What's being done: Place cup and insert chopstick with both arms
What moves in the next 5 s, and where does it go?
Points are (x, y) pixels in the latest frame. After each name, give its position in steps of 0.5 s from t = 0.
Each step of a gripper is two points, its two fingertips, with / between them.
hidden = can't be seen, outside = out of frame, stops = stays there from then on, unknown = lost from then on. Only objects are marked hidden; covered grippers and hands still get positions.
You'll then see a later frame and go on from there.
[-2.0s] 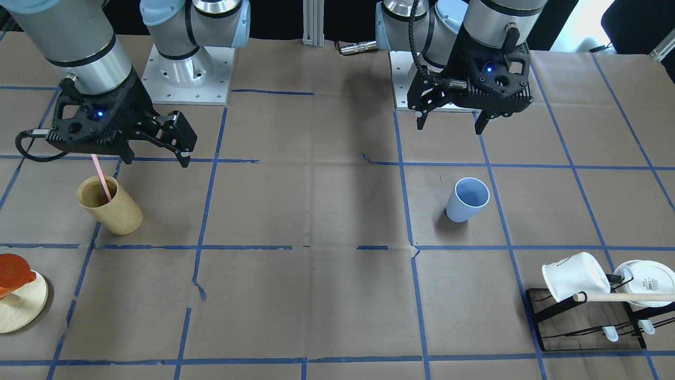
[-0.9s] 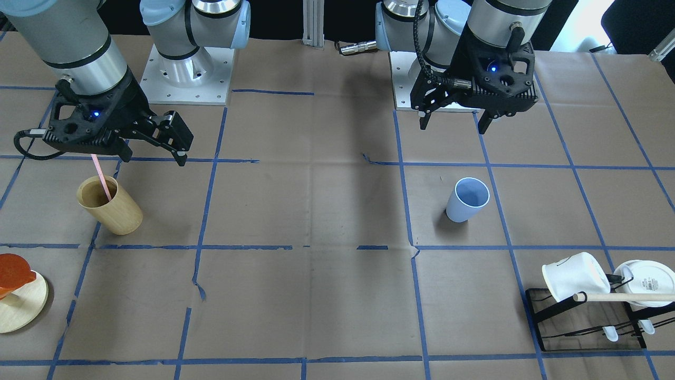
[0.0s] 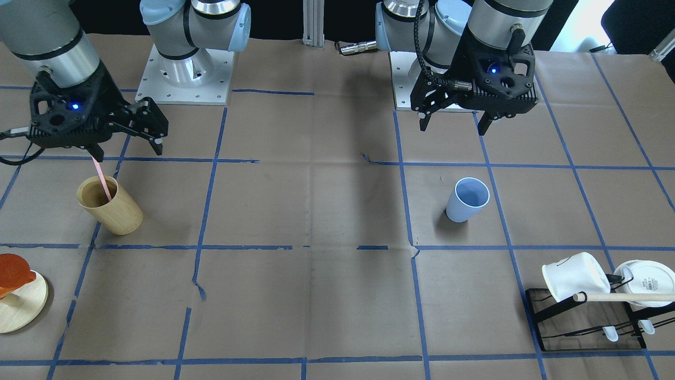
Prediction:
light blue cup: (467, 199) (467, 199) (467, 199) (467, 199) (467, 199) (467, 199) (467, 199) (467, 199) (438, 209) (382, 225) (313, 245)
pink chopstick: (105, 188) (105, 188) (105, 188) (105, 188) (105, 188) (105, 187) (104, 186) (104, 185) (101, 179) (88, 162) (70, 137)
robot's left gripper: (477, 131)/(425, 127) (478, 131)/(425, 127) (491, 143)/(441, 141) (511, 174)/(468, 170) (517, 183)/(479, 180) (504, 191)/(469, 188) (497, 196)/(471, 195) (485, 198)/(480, 198) (462, 204)/(460, 204) (399, 216)/(398, 216) (329, 234)/(327, 235)
robot's right gripper: (159, 153)/(106, 159) (112, 152)/(59, 159) (111, 156)/(61, 161) (116, 153)/(69, 158) (117, 151)/(72, 155) (114, 146)/(76, 150) (104, 143)/(85, 145) (97, 140)/(95, 140) (96, 137)/(93, 137) (82, 117)/(80, 117) (61, 81)/(58, 81)

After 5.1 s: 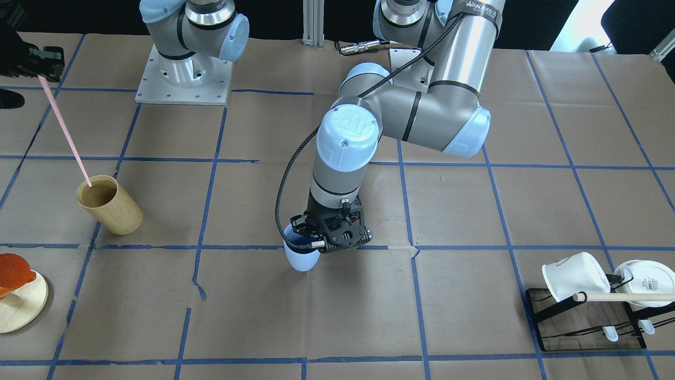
light blue cup: (302, 248) (303, 240) (306, 233) (308, 234) stops
pink chopstick: (66, 133) (88, 131) (114, 129) (155, 126) (197, 122) (235, 124) (269, 135) (283, 149) (295, 164) (302, 179) (303, 194)
robot's left gripper: (323, 236)/(321, 237) (318, 233)/(316, 233) (325, 225)/(323, 226) (333, 226)/(320, 230) (364, 220)/(323, 228) (433, 180)/(384, 182) (468, 150)/(415, 150) (474, 144)/(422, 145) (475, 141)/(422, 143) (474, 141)/(422, 142) (471, 137)/(420, 138)
robot's right gripper: (58, 76)/(55, 76) (60, 59)/(57, 59) (113, 78)/(110, 78) (155, 86)/(153, 86) (198, 75)/(196, 75) (240, 67)/(238, 67) (275, 81)/(273, 80) (297, 98)/(295, 97) (303, 114)/(301, 113) (304, 128)/(303, 127) (304, 147)/(302, 145)

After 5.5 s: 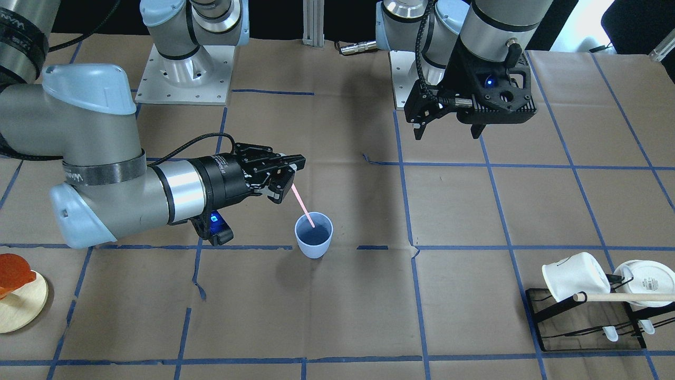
pink chopstick: (305, 210) (296, 225) stops
robot's right gripper: (304, 161)/(302, 159) (307, 172)/(299, 164) (311, 182)/(281, 154) (282, 157)/(244, 141) (217, 140)/(168, 132) (173, 156)/(116, 147) (177, 157)/(121, 149) (192, 154)/(139, 147) stops

